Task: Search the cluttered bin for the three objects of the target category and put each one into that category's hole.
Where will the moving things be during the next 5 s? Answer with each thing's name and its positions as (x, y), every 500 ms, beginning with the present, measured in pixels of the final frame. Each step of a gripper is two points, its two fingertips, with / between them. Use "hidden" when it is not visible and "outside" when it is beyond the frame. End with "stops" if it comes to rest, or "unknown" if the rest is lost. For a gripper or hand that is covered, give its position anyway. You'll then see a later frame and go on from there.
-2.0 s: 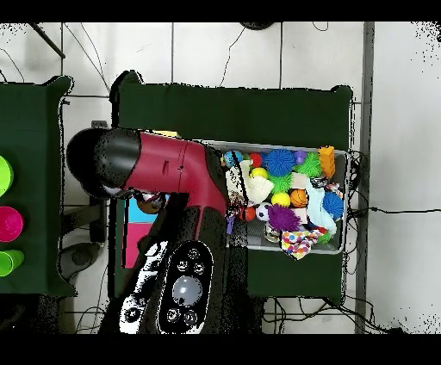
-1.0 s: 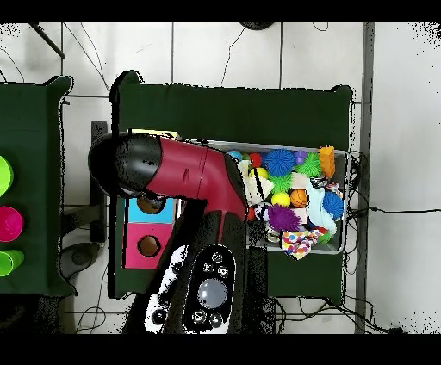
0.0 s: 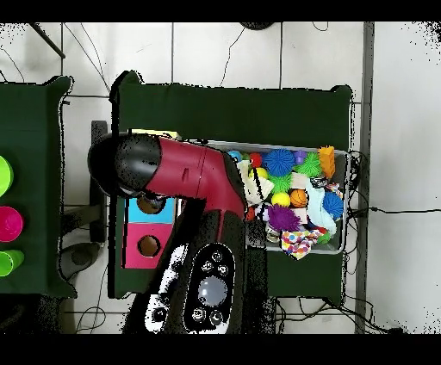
gripper: (165, 180)/(165, 180) (175, 185)/(175, 185) (177, 188)/(177, 188) (170, 182)/(170, 182) (156, 163)/(156, 163) (152, 161)/(152, 161) (151, 174)/(151, 174) (140, 189)/(140, 189) (133, 197)/(133, 197) (134, 198)/(134, 198) (144, 200)/(144, 200)

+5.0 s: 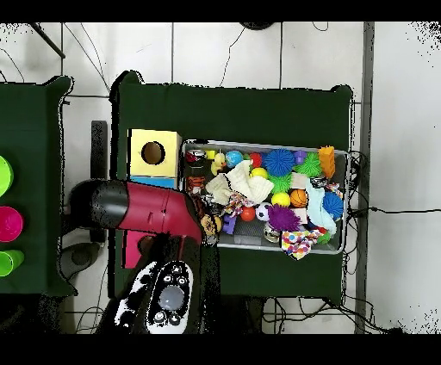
gripper: (150, 203)/(150, 203) (156, 210)/(156, 210) (154, 203)/(160, 213) (153, 202)/(161, 214) (155, 199)/(163, 211) (161, 189)/(170, 202) (165, 177)/(174, 191) (169, 175)/(179, 188) (184, 176)/(194, 189) (223, 169)/(232, 182) (238, 172)/(247, 185)

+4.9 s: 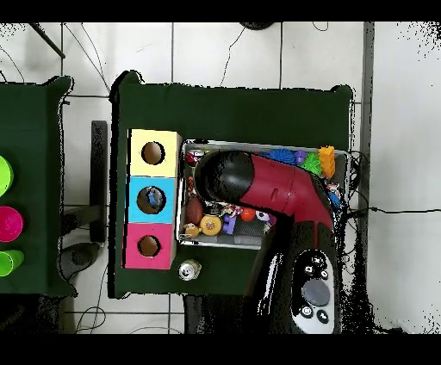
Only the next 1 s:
gripper: (235, 171)/(243, 184) (236, 172)/(244, 184) (226, 169)/(235, 182)

